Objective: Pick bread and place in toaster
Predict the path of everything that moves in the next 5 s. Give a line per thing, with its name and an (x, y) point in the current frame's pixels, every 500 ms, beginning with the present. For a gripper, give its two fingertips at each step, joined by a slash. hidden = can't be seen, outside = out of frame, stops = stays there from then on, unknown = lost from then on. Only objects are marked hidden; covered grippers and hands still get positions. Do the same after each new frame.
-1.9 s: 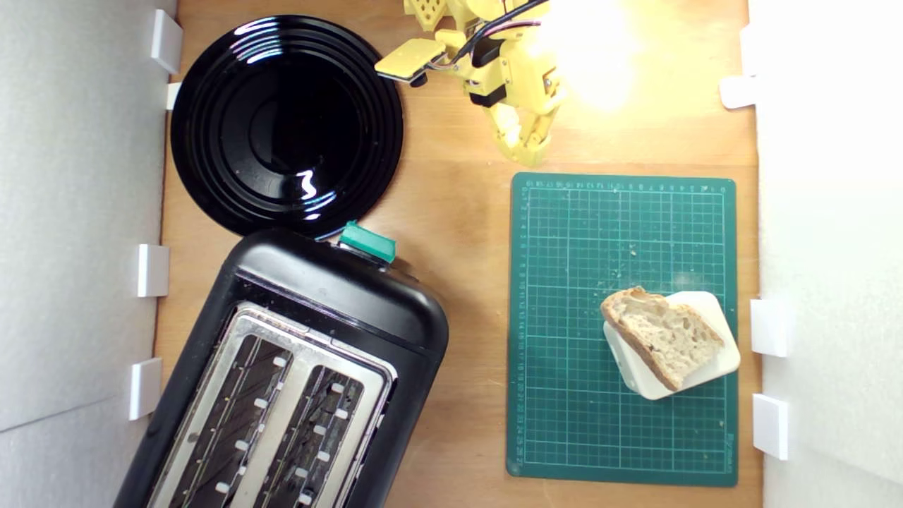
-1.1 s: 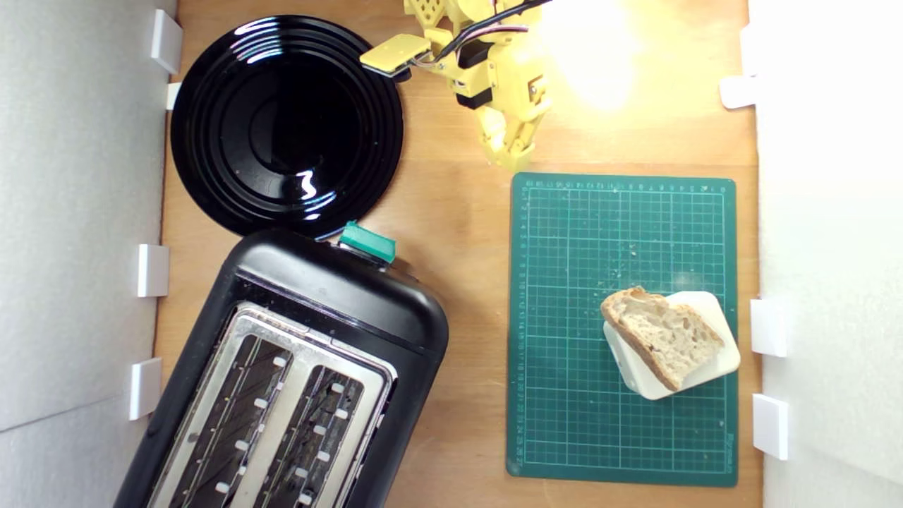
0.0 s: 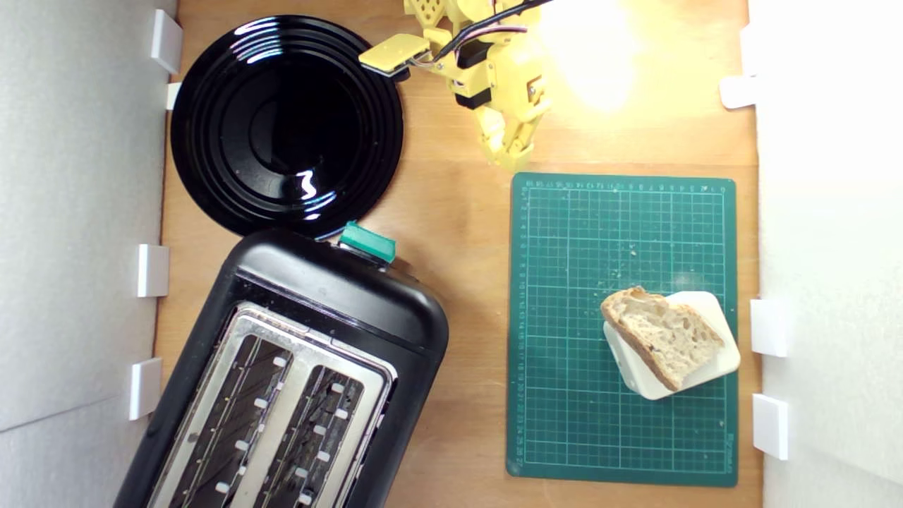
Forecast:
yellow robot gripper: (501, 161)/(511, 168) (496, 172)/(506, 179) (505, 195)/(516, 201) (515, 217)/(526, 223) (524, 232)/(537, 238) (533, 243)/(548, 250) (542, 247)/(573, 260) (548, 250)/(594, 266) (567, 259)/(617, 279) (580, 277)/(632, 297) (597, 300)/(651, 321)

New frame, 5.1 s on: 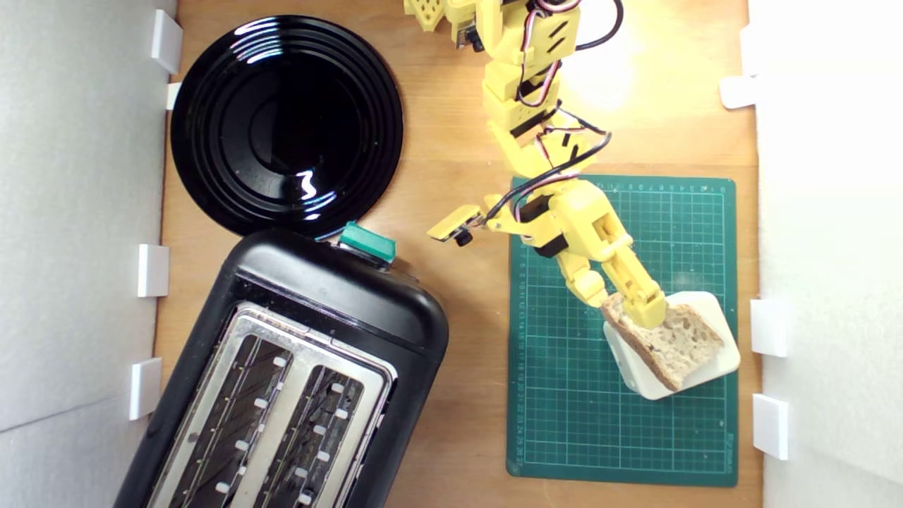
slice of bread: (663, 337) (663, 337) (663, 337) (665, 338) (672, 342) (683, 353) (702, 372) (721, 390) (695, 380) (639, 385) (511, 390)
yellow robot gripper: (600, 303)/(653, 325) (607, 305)/(662, 326) (614, 307)/(671, 328) (618, 309)/(668, 328) (624, 312)/(661, 327) (632, 320)/(670, 333) (643, 332)/(688, 344) (654, 345)/(706, 355) (626, 334)/(686, 336) (562, 329)/(635, 322) (446, 319)/(527, 320)

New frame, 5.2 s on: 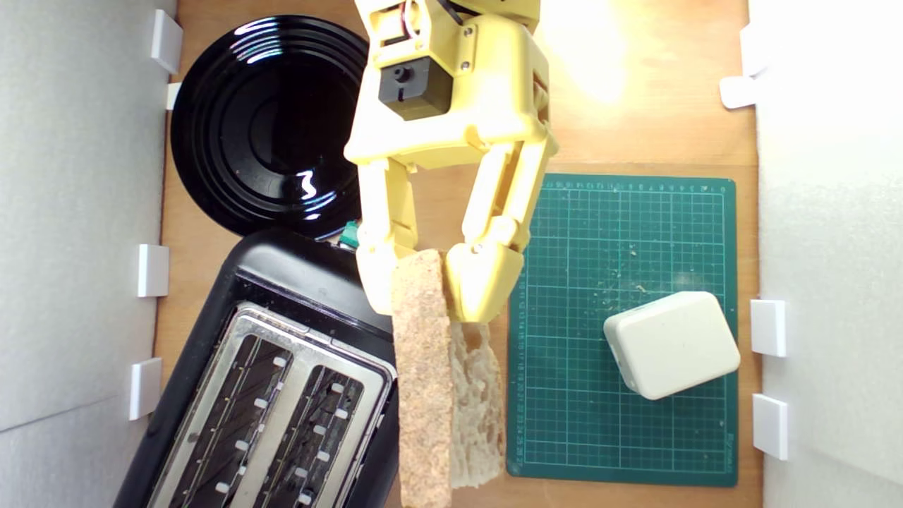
slice of bread: (443, 389) (317, 339) (253, 278) (260, 289) (258, 299) (246, 314) (238, 326) (235, 332) (232, 339) (229, 358) (232, 386)
yellow robot gripper: (389, 312)/(471, 320) (279, 255)/(365, 282) (223, 193)/(306, 231) (231, 226)/(303, 259) (229, 244)/(296, 276) (216, 260)/(282, 293) (209, 274)/(273, 307) (207, 283)/(269, 316) (205, 292)/(265, 326) (202, 313)/(260, 347) (206, 344)/(263, 375)

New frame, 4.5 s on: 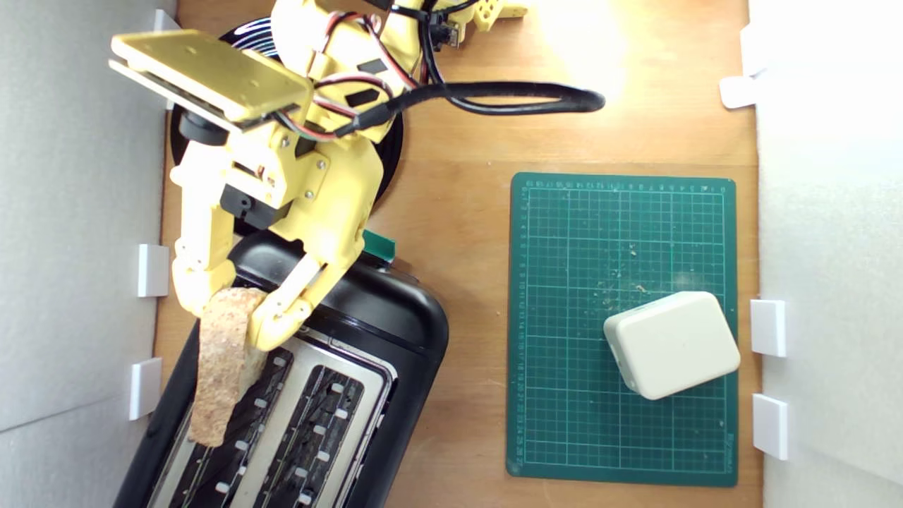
slice of bread: (229, 360) (233, 388) (234, 412) (234, 419) (249, 408) stops
yellow robot gripper: (202, 315)/(260, 349) (207, 346)/(263, 377) (209, 374)/(263, 402) (203, 385)/(264, 418) (210, 382)/(297, 426) (204, 334)/(309, 387) (340, 311)/(422, 359) (464, 255)/(511, 287) (515, 190)/(540, 207) (501, 172)/(517, 184) (491, 161)/(502, 168)

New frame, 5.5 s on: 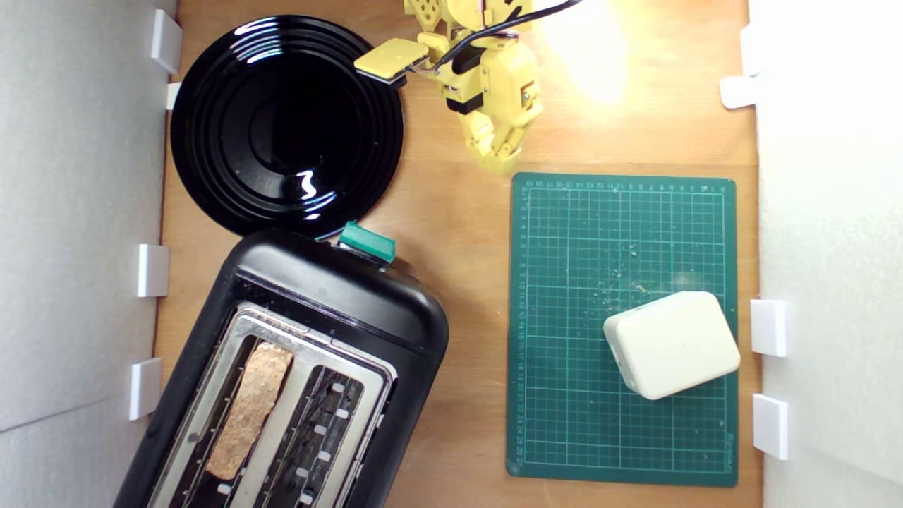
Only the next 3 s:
yellow robot gripper: (492, 168)/(504, 175) (485, 159)/(495, 167) stops

